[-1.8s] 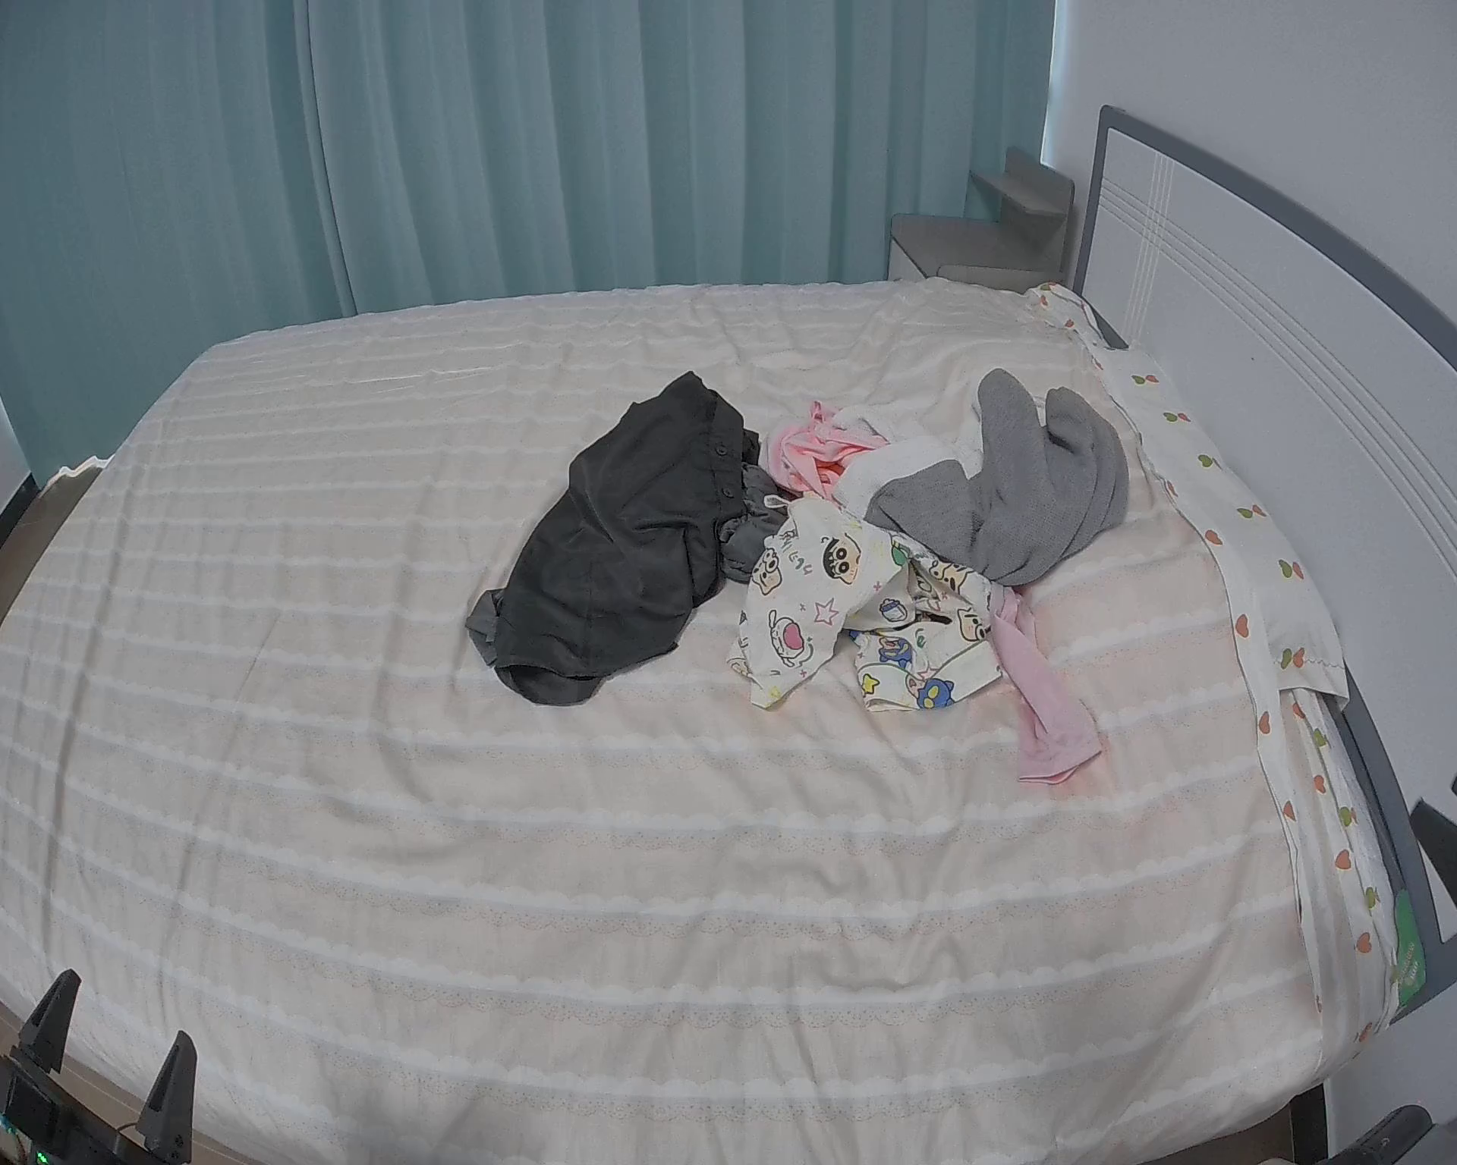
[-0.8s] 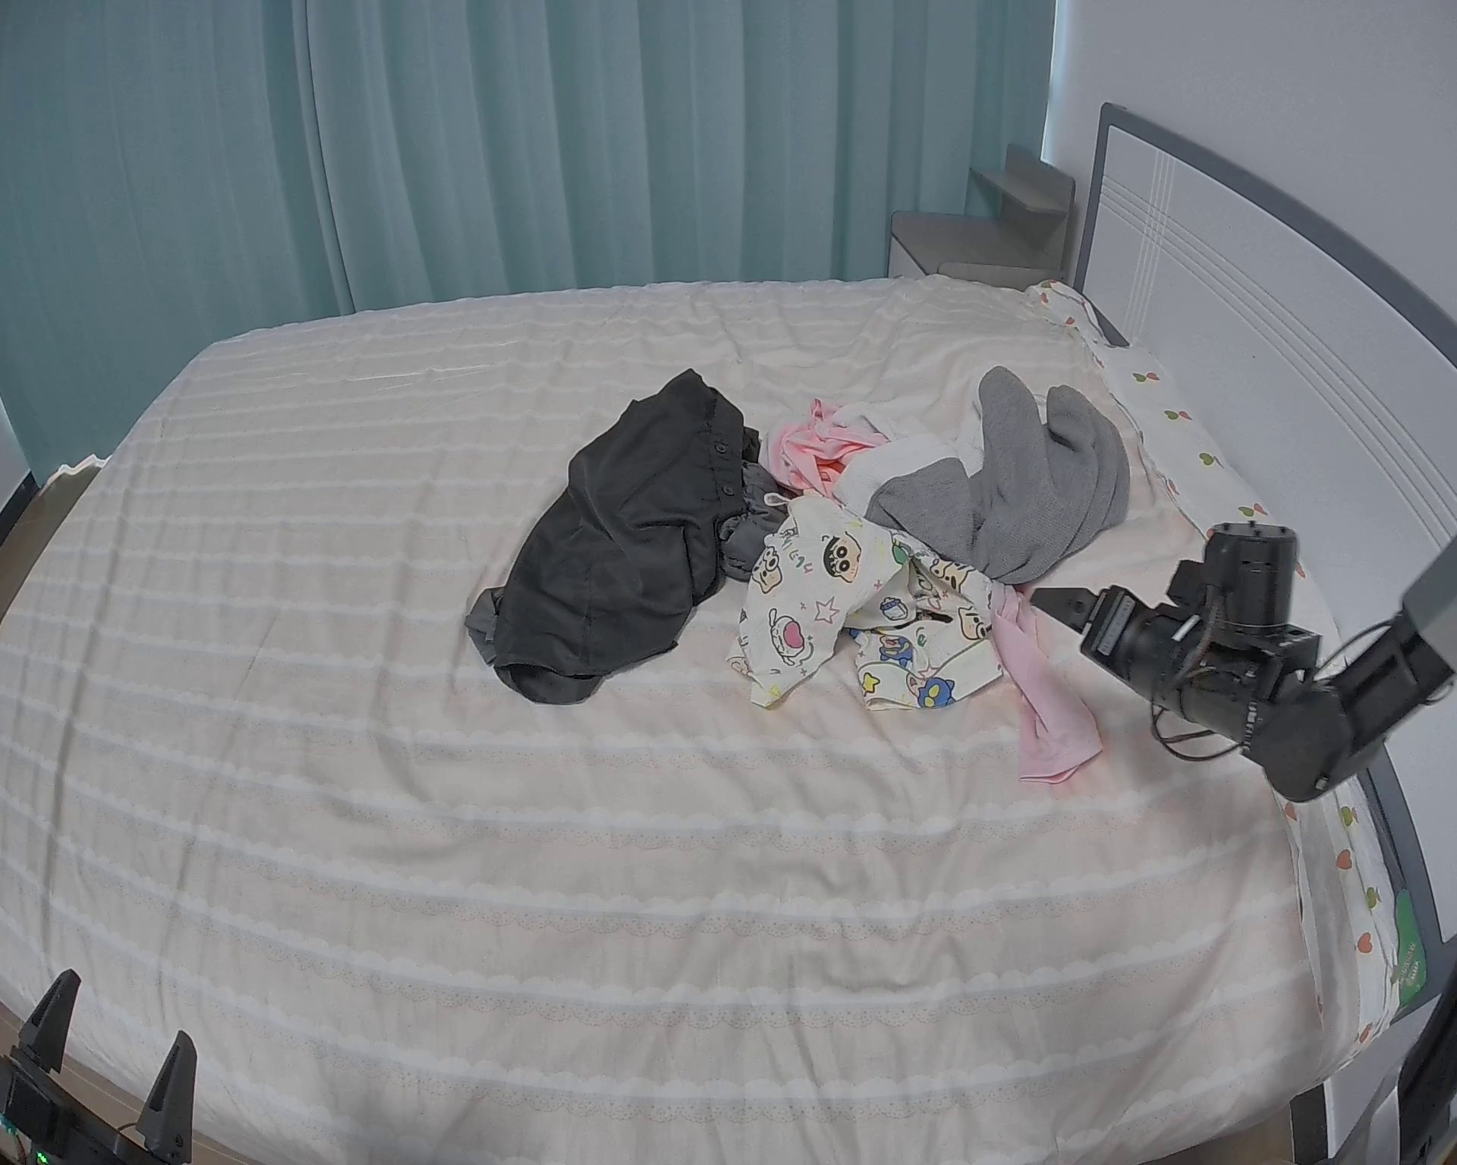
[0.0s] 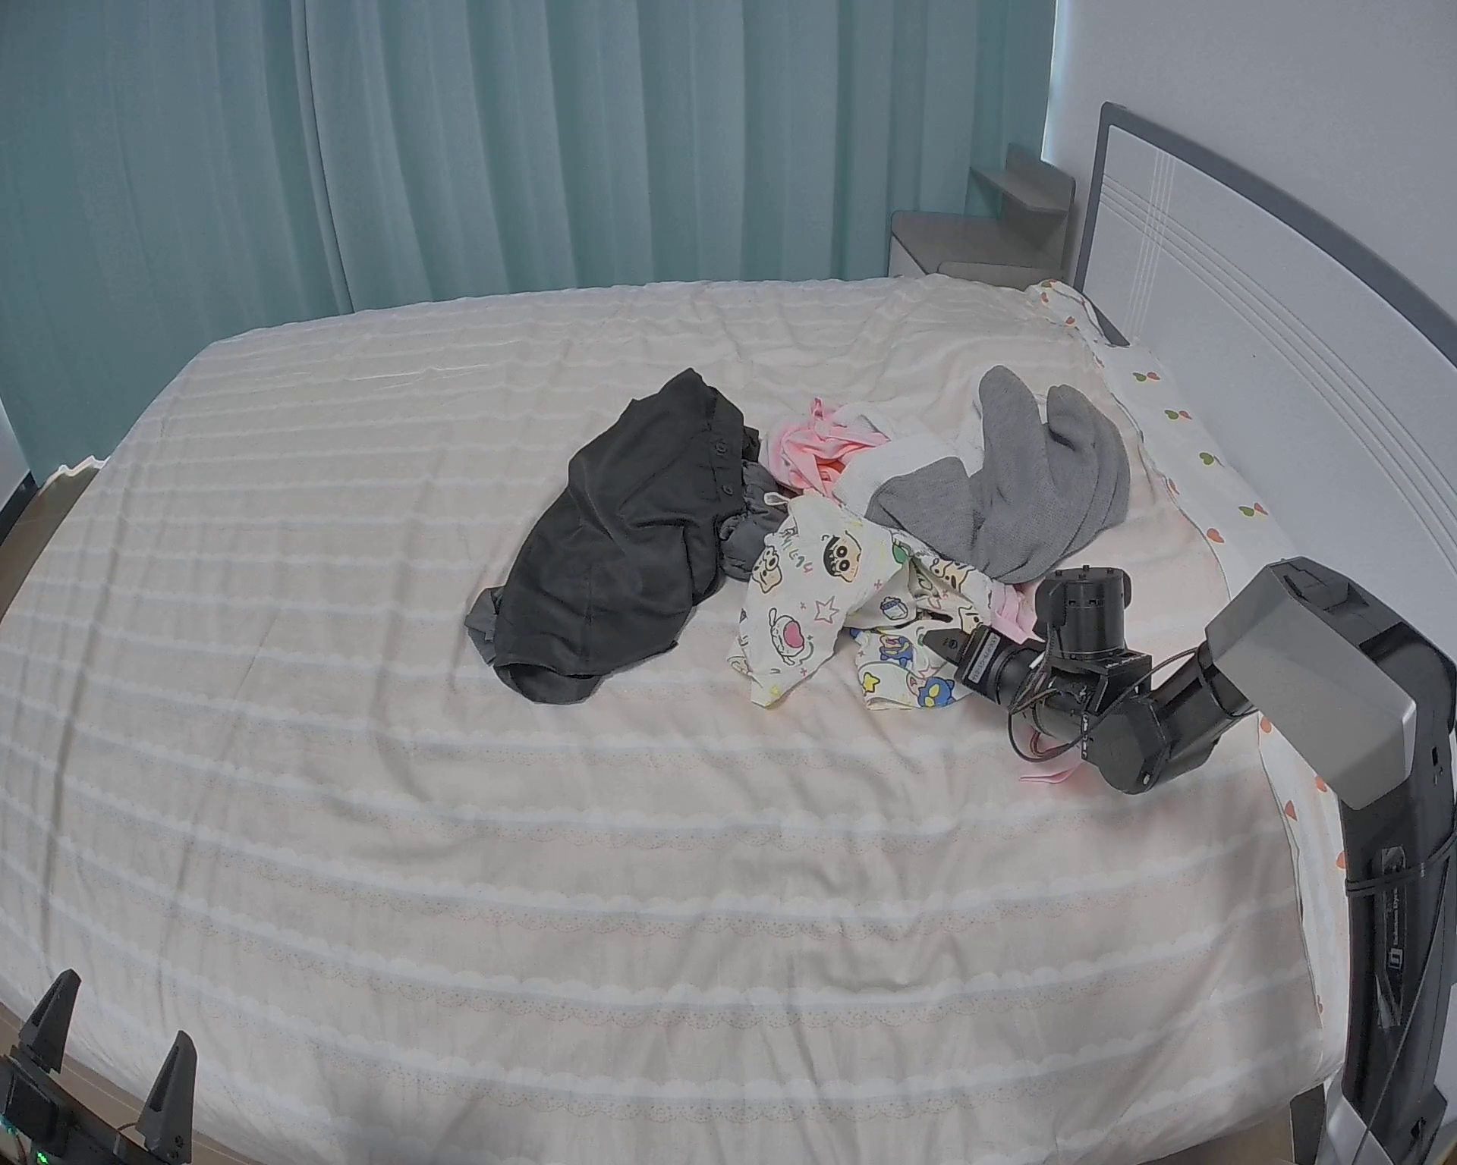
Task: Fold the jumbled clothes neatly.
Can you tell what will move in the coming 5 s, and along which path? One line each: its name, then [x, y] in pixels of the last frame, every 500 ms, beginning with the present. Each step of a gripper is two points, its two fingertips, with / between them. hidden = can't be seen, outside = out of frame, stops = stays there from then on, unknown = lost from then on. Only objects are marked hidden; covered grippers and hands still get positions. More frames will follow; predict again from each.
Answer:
white cartoon-print pajama shirt: [861, 601] [861, 601] [861, 601] [871, 610] [881, 619] [927, 637] [974, 630] [1021, 605] [1056, 583] [1050, 579] [1061, 586]
robot's left gripper: [74, 981]/[177, 1041] [73, 981]/[177, 1041] [74, 982]/[177, 1041] [73, 981]/[177, 1041] [73, 981]/[177, 1041] [74, 981]/[178, 1041] [15, 923]/[109, 1003] [99, 742]/[167, 850] [474, 812]/[575, 909] [589, 819]/[696, 888] [649, 781]/[752, 833]
robot's right gripper: [929, 628]/[1001, 671] [920, 600]/[992, 643] [932, 627]/[952, 638] [955, 654]/[958, 656] [998, 676]/[1001, 678] [1070, 612]/[1072, 614] [1141, 499]/[1143, 502] [1216, 308]/[1215, 313] [1200, 229]/[1198, 236] [1152, 185]/[1148, 194] [1178, 190]/[1174, 199]

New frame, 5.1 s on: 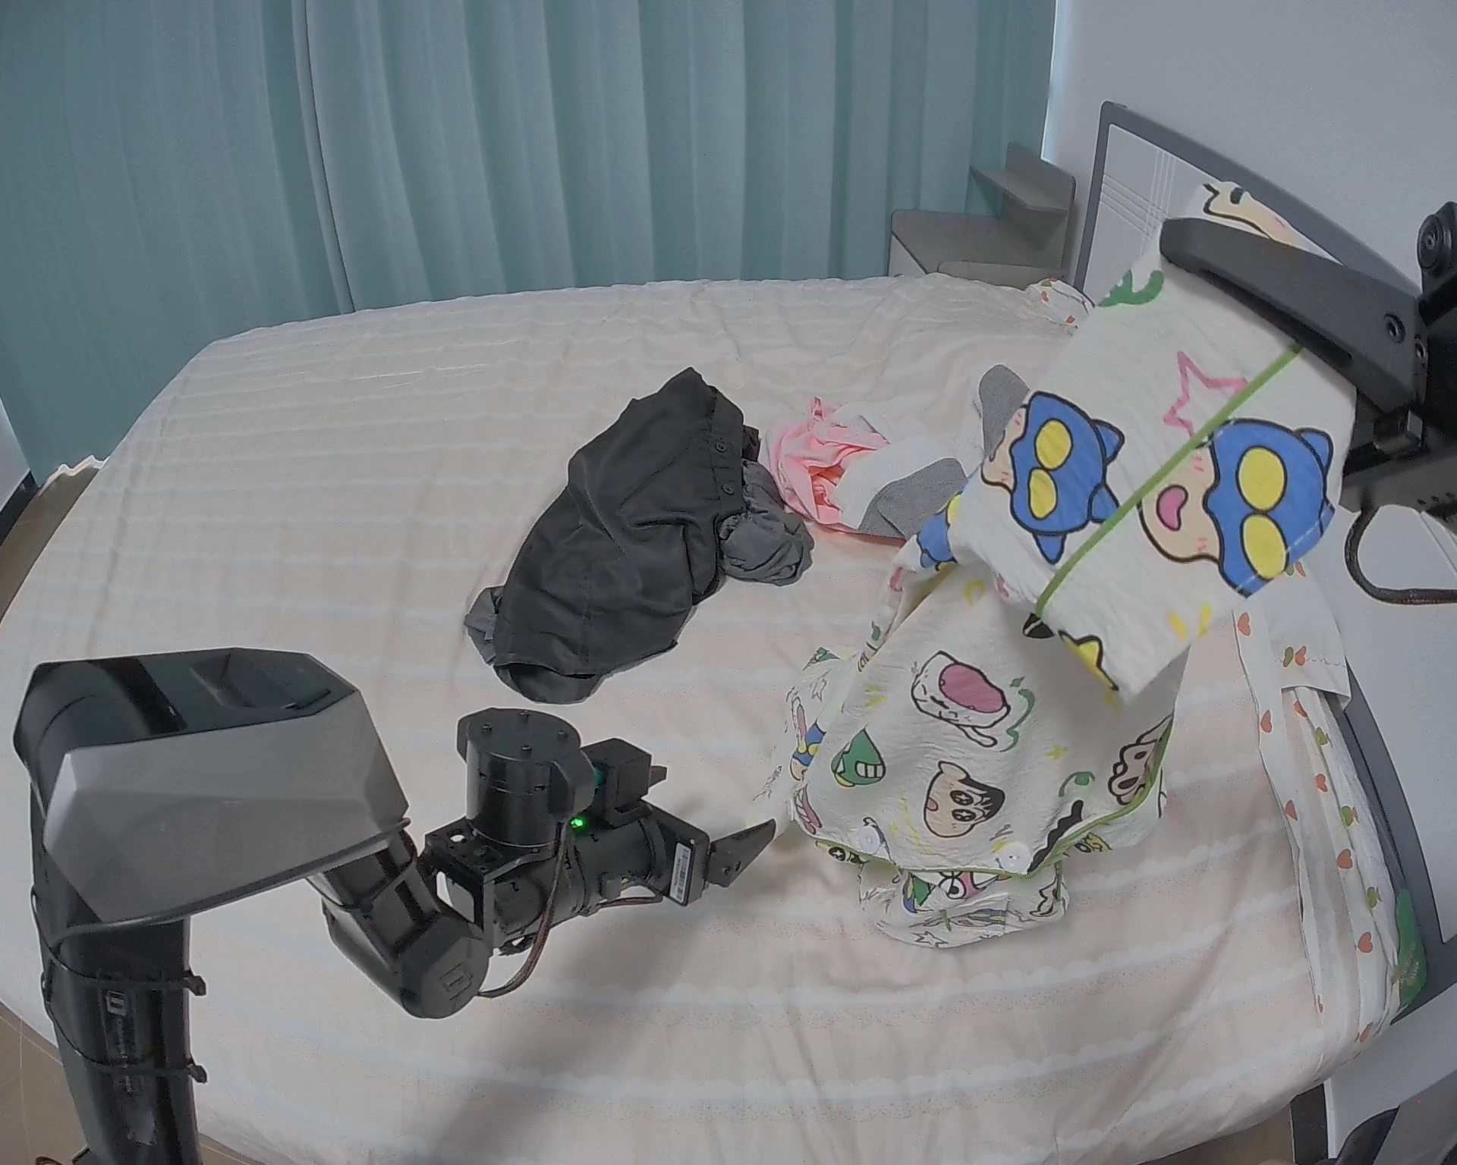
white cartoon-print pajama shirt: [1063, 587] [1063, 596] [1059, 603] [1055, 649] [995, 674] [884, 576] [813, 516] [779, 518] [776, 524] [784, 535] [792, 522]
robot's left gripper: [660, 767]/[763, 815] [710, 755]/[810, 800] [760, 753]/[783, 763] [738, 734]/[743, 736] [584, 529]/[589, 530] [373, 252]/[379, 249] [251, 105]/[256, 101] [157, 177]/[161, 172] [141, 200]/[146, 195] [124, 197]/[128, 193] [128, 208]/[132, 203]
robot's right gripper: [1183, 192]/[1179, 201] [1184, 206]/[1180, 215] [1182, 215]/[1178, 224] [1197, 279]/[1195, 286] [1274, 354]/[1273, 358] [1317, 328]/[1317, 332] [1347, 226]/[1346, 231] [1368, 190]/[1367, 195] [1396, 170]/[1394, 175] stops

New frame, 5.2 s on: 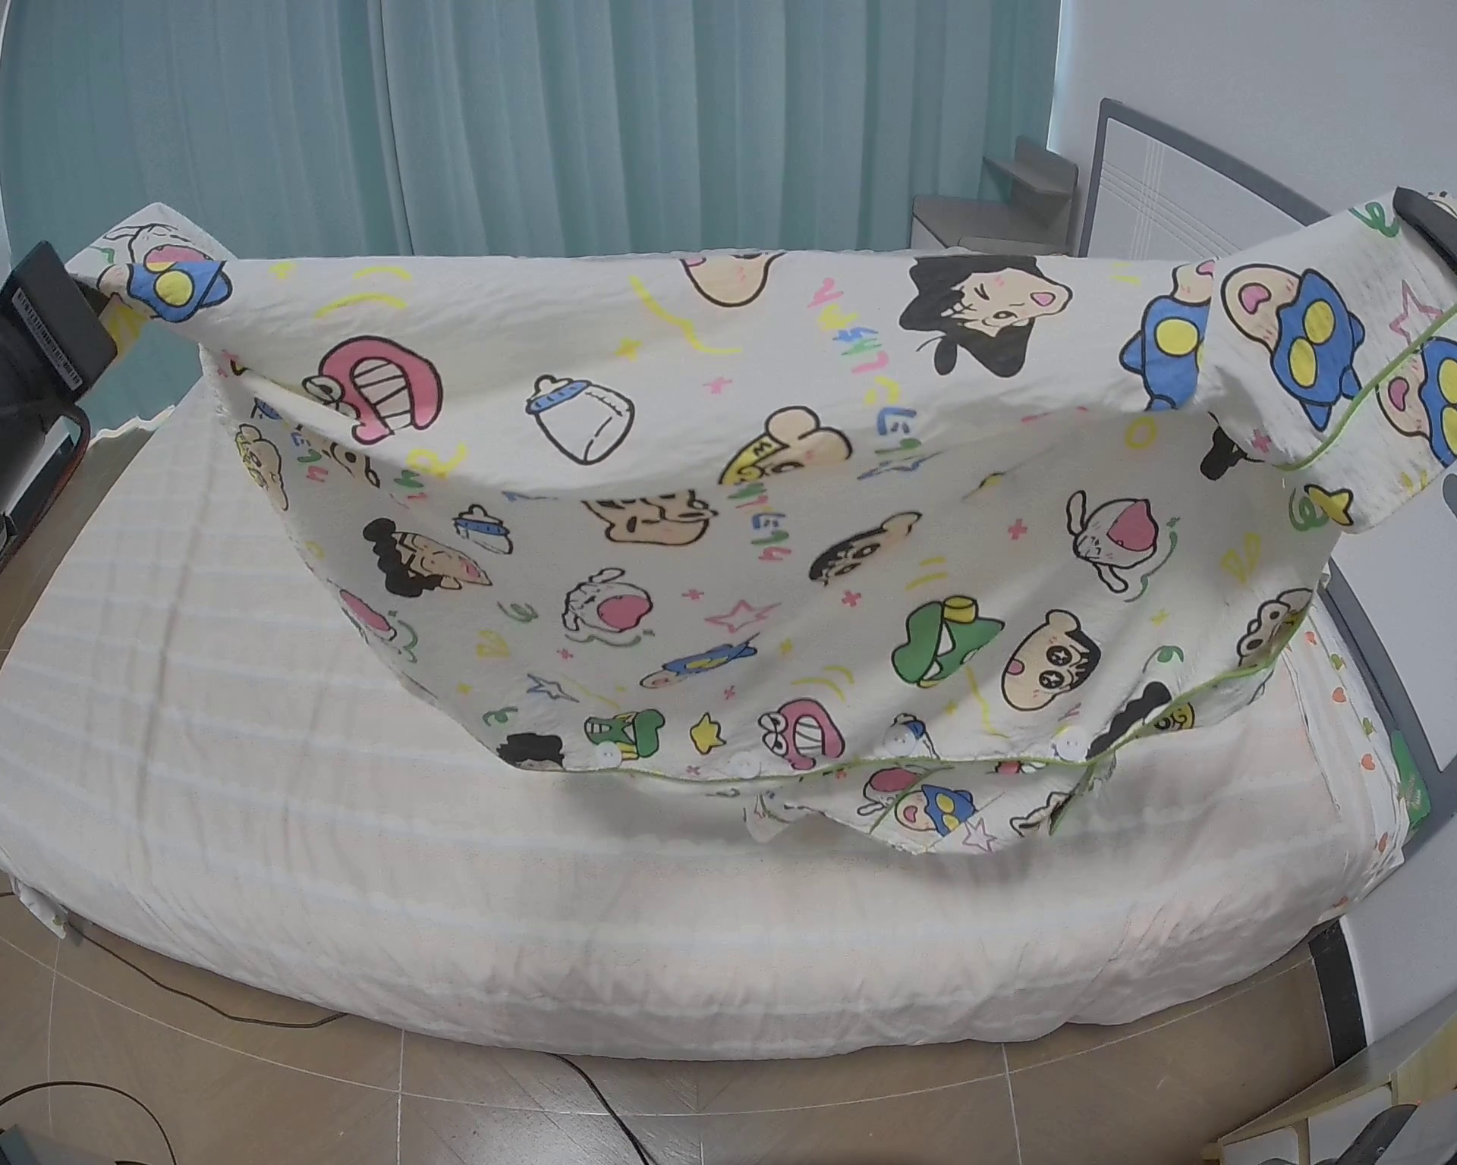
white cartoon-print pajama shirt: [797, 507] [801, 554] [809, 575] [824, 557] [821, 578] [824, 587] [825, 581] [823, 573] [821, 585] [822, 570] [797, 579]
robot's left gripper: [132, 218]/[136, 214] [150, 229]/[155, 225] [167, 240]/[171, 236] [181, 257]/[186, 254] [185, 270]/[190, 266] [187, 273]/[192, 269] [187, 274]/[192, 271] [183, 269]/[188, 265] [186, 274]/[191, 270] [178, 274]/[182, 270] [171, 274]/[176, 270]

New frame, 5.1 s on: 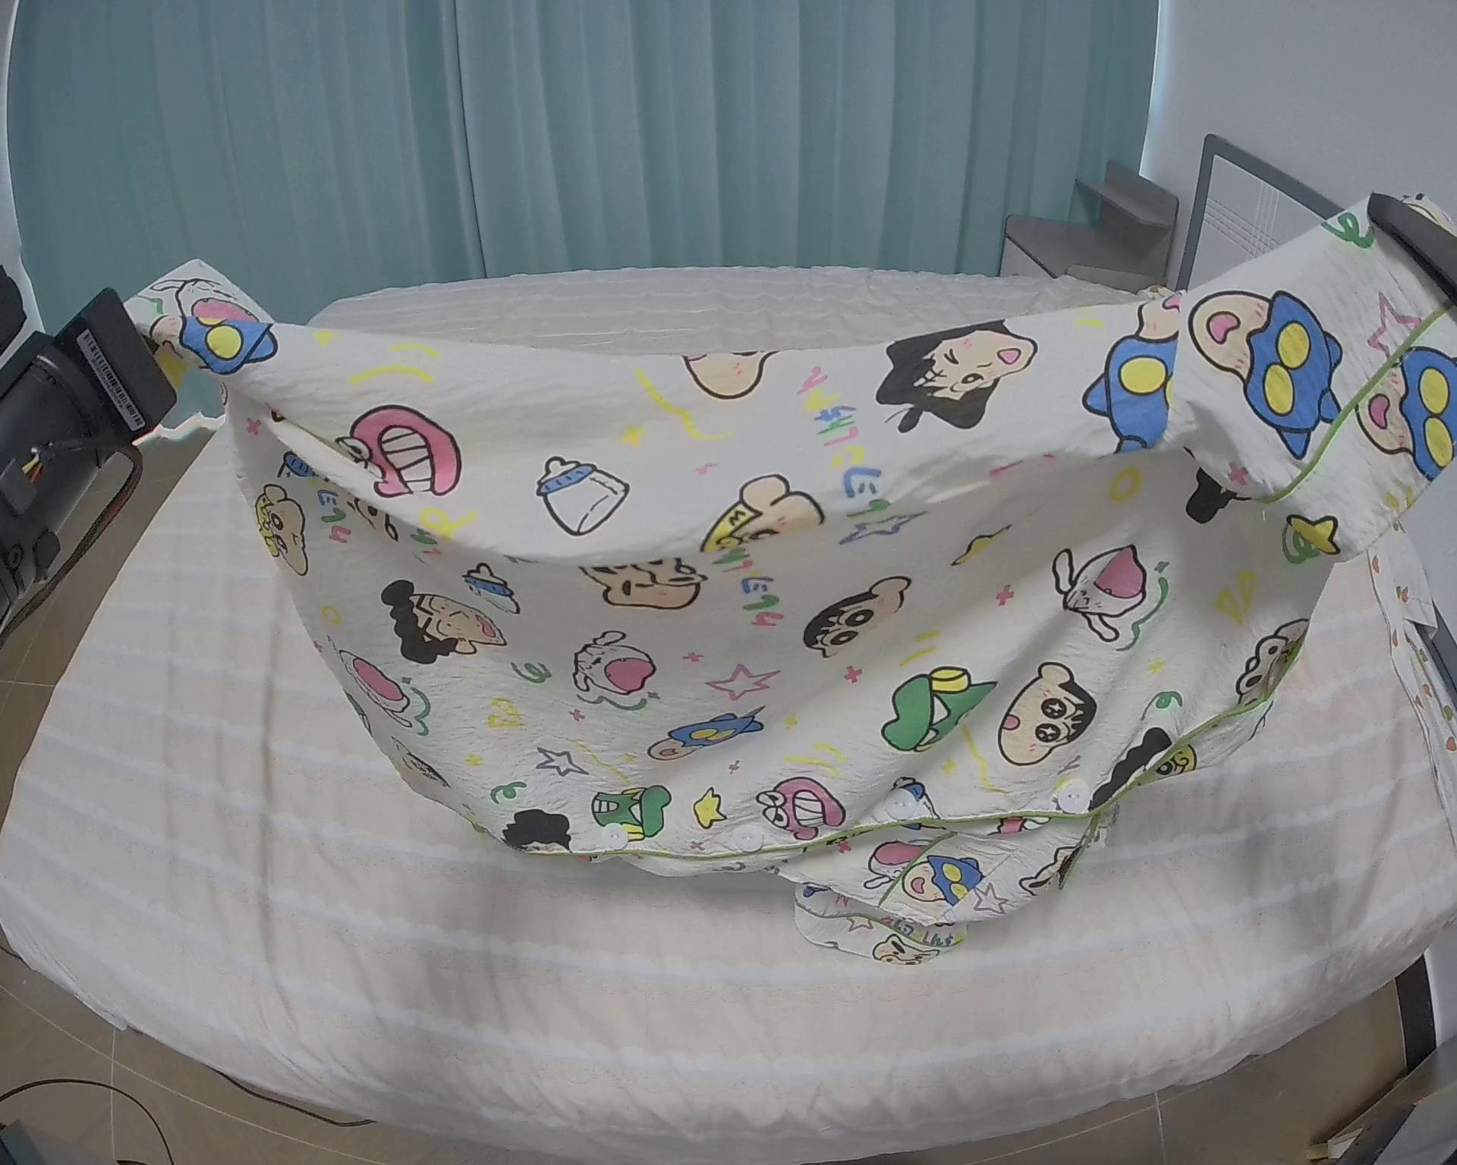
white cartoon-print pajama shirt: [792, 580] [777, 580] [772, 582] [785, 635] [798, 687] [810, 728] [800, 744] [782, 795] [782, 850] [771, 877] [766, 884]
robot's left gripper: [170, 273]/[175, 269] [159, 267]/[164, 264] [155, 276]/[160, 272] [134, 310]/[139, 307] [96, 355]/[100, 352] [167, 453]/[172, 451] [283, 485]/[288, 483] [376, 490]/[381, 489] [456, 546]/[460, 546] [486, 607]/[490, 606] [408, 621]/[491, 589]
robot's right gripper: [1377, 180]/[1374, 185] [1355, 185]/[1353, 191] [1361, 194]/[1359, 199] [1420, 237]/[1416, 241] outside [1380, 304]/[1377, 308] [1227, 407]/[1228, 411] [1140, 448]/[1142, 451] [1063, 530]/[1066, 532] [1023, 596]/[1026, 598] [975, 576]/[1035, 611]

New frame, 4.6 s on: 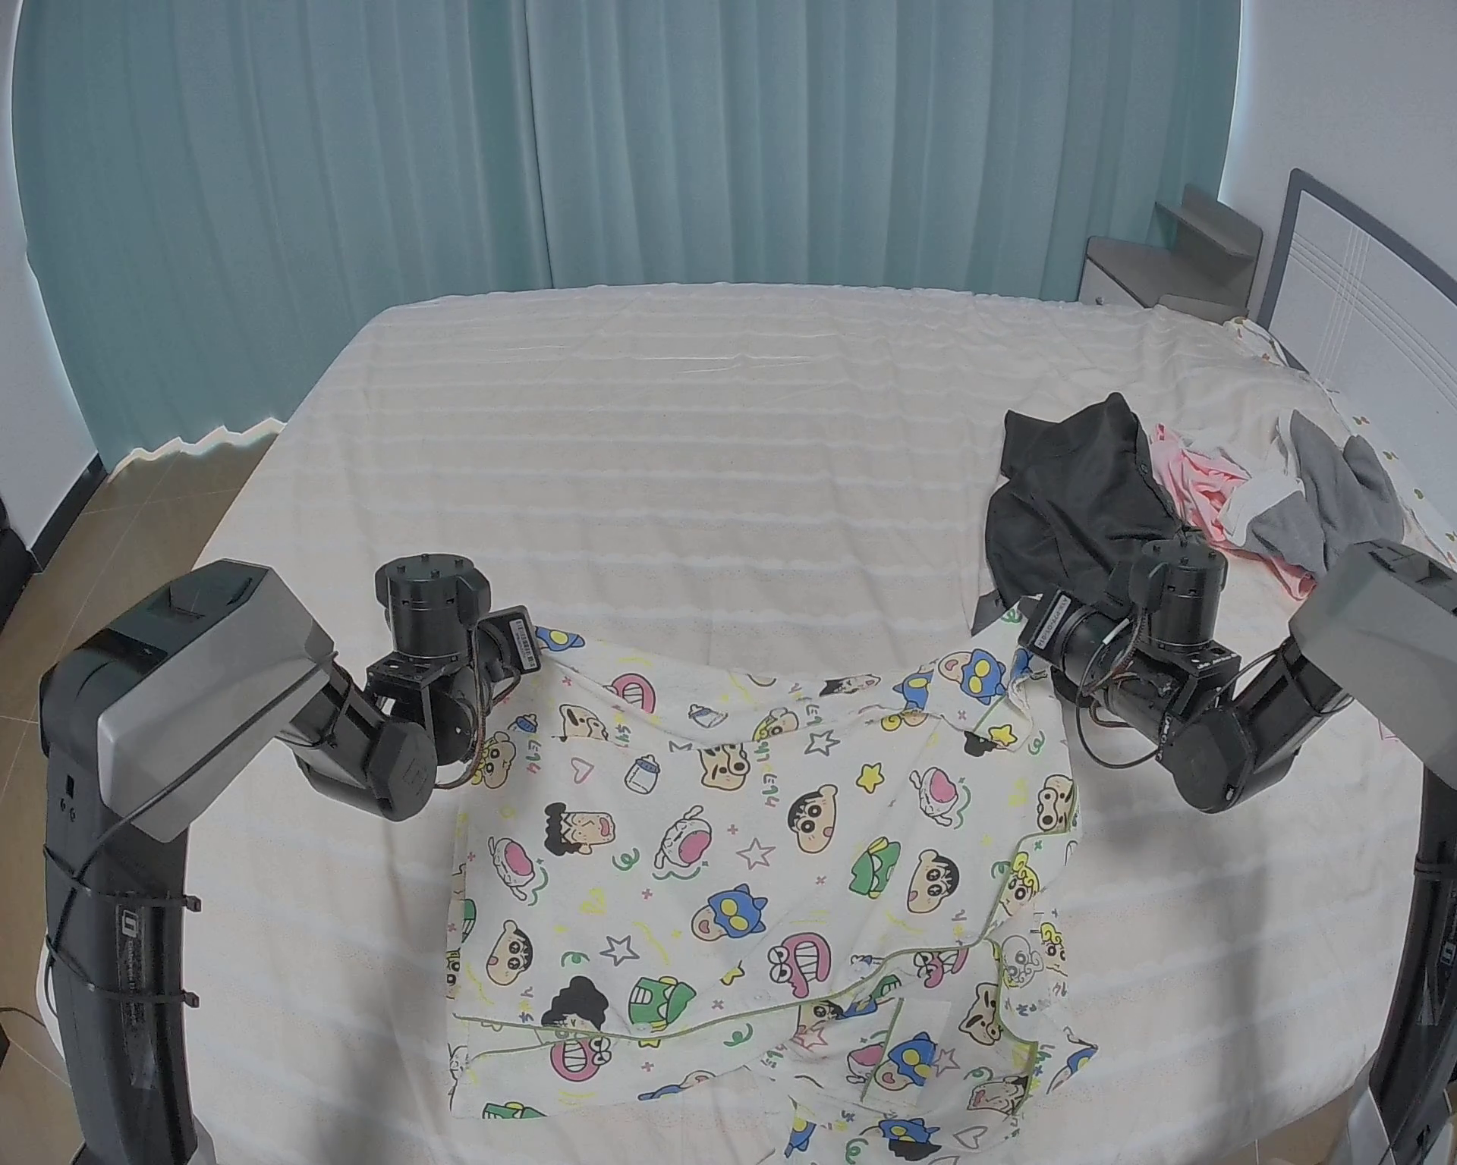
robot's left gripper: [479, 612]/[483, 611] [395, 626]/[479, 590] [342, 661]/[418, 616] [349, 731]/[406, 656] [320, 778]/[331, 661] stops
robot's right gripper: [1022, 593]/[1025, 595] [979, 572]/[1047, 614] [1035, 555]/[1086, 622] [1081, 706]/[1131, 751] [1069, 827]/[1105, 846] [1033, 866]/[1071, 881] [1021, 887]/[1060, 901] [1030, 900]/[1038, 902] [1055, 890]/[1057, 890] [1146, 832]/[1147, 834] [1201, 802]/[1203, 804]

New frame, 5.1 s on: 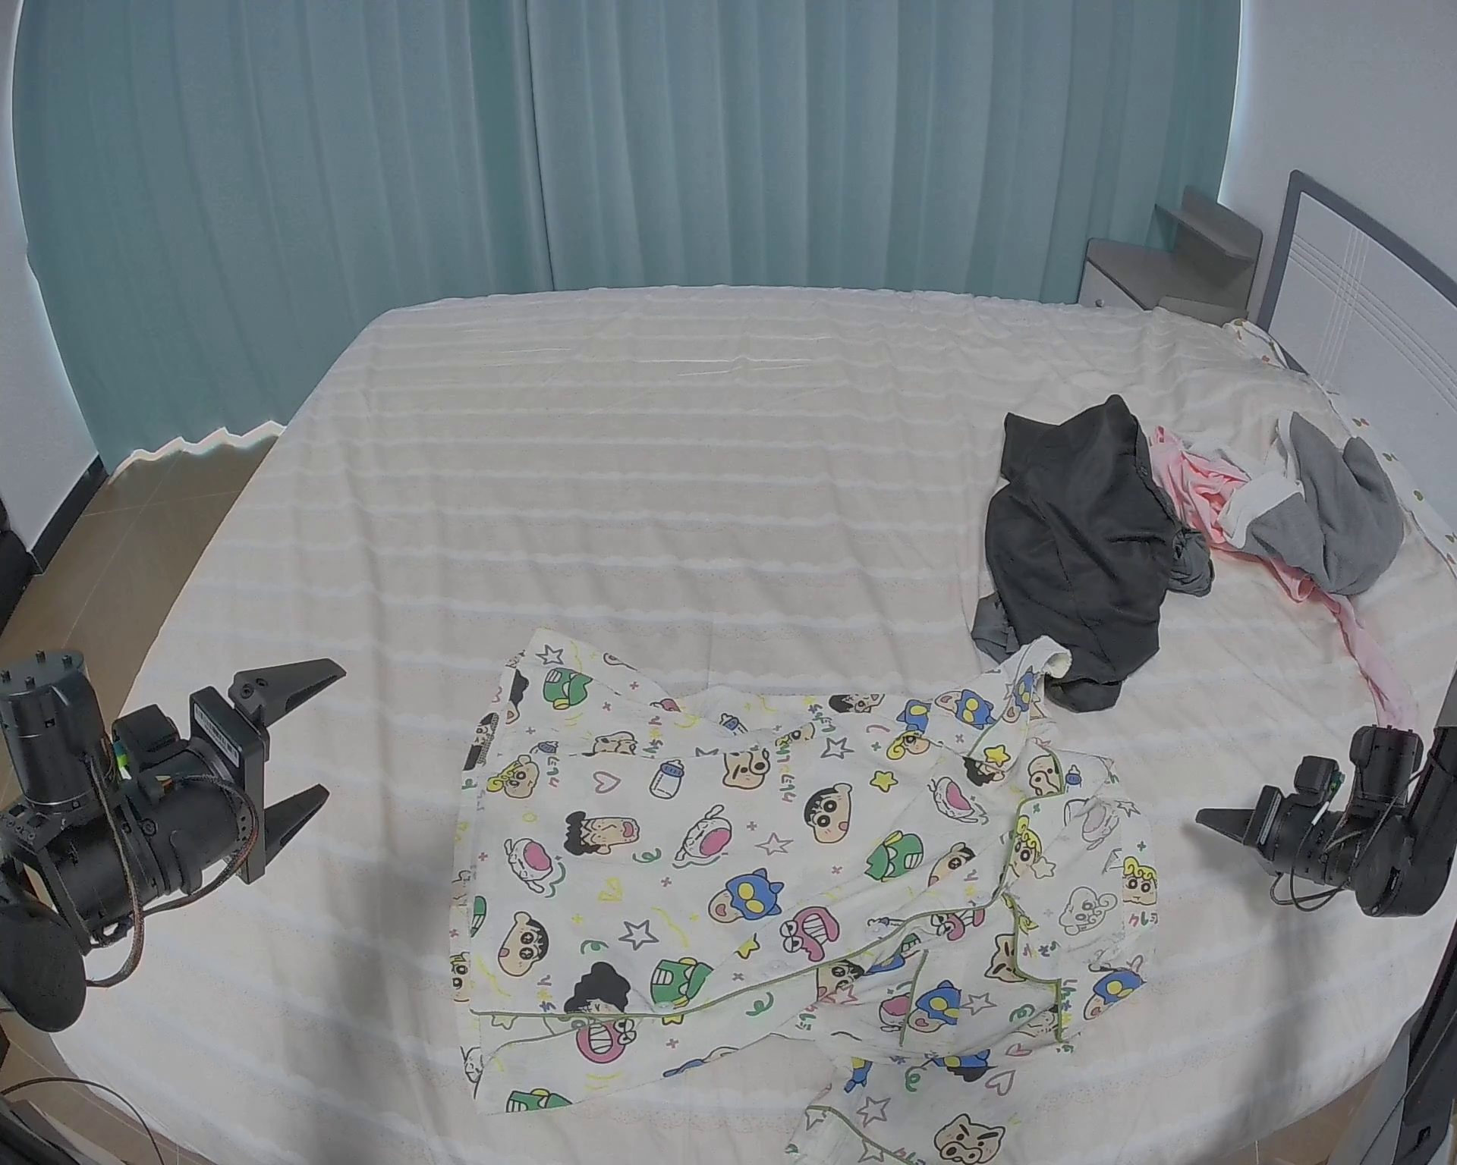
robot's left gripper: [315, 786]/[326, 670] [319, 790]/[331, 674] [321, 791]/[333, 676] [324, 795]/[337, 680] [332, 801]/[348, 688] [392, 826]/[457, 760] [477, 821]/[562, 785] [498, 832]/[583, 802] [489, 826]/[573, 795] [490, 806]/[574, 775] [514, 802]/[563, 784]
robot's right gripper: [1201, 805]/[1202, 806] [1141, 826]/[1172, 841] [1097, 840]/[1135, 853] [1169, 833]/[1170, 834] [1188, 820]/[1194, 823] [1175, 792]/[1213, 826] [1185, 791]/[1209, 832] [1180, 804]/[1204, 845] [1175, 811]/[1199, 851] stops

